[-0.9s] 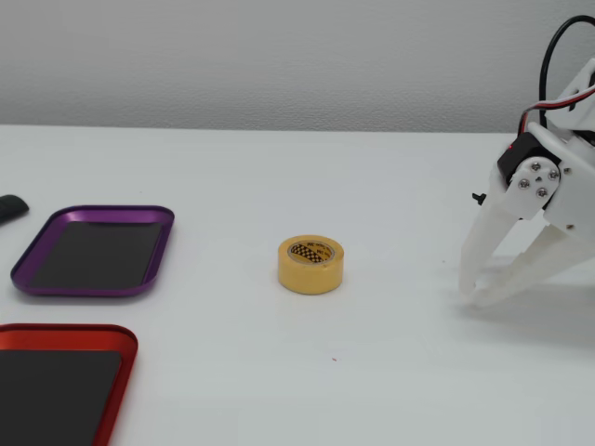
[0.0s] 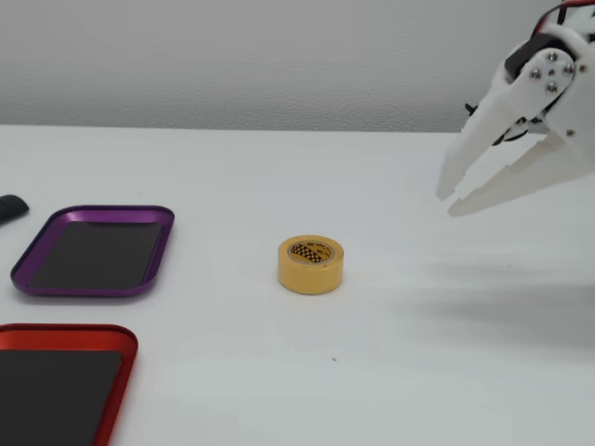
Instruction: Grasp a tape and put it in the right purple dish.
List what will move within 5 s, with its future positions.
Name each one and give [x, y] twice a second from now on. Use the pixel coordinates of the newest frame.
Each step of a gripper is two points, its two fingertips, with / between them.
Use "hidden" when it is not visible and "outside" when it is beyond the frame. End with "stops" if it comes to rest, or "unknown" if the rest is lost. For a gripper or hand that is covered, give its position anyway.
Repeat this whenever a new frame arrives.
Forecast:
yellow tape roll: [311, 265] [311, 265] [311, 265] [311, 265] [311, 265] [306, 180] [259, 132] [203, 147] [159, 180] [126, 207] [111, 227]
white robot gripper: [441, 197]/[451, 213] [363, 245]/[417, 256] [328, 249]/[391, 264] [319, 242]/[380, 259] [313, 261]/[366, 274] [316, 188]/[343, 206] [272, 145]/[280, 169] [215, 160]/[224, 183] [173, 191]/[187, 206] [190, 191]/[214, 207] [297, 147]/[335, 177]

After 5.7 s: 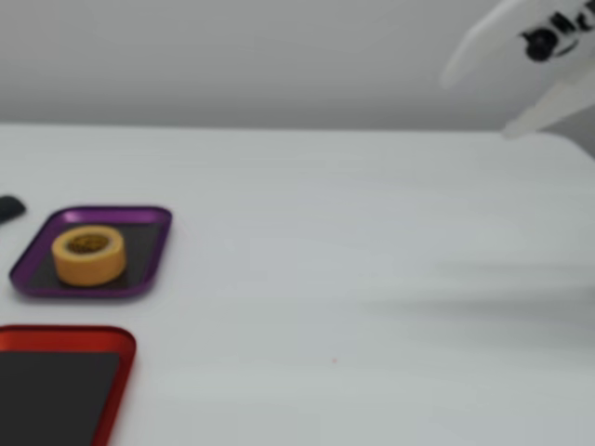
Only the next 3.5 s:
white robot gripper: [445, 85]/[505, 135] [404, 205]/[458, 253] [413, 264]/[462, 299] [449, 287]/[461, 299] stops

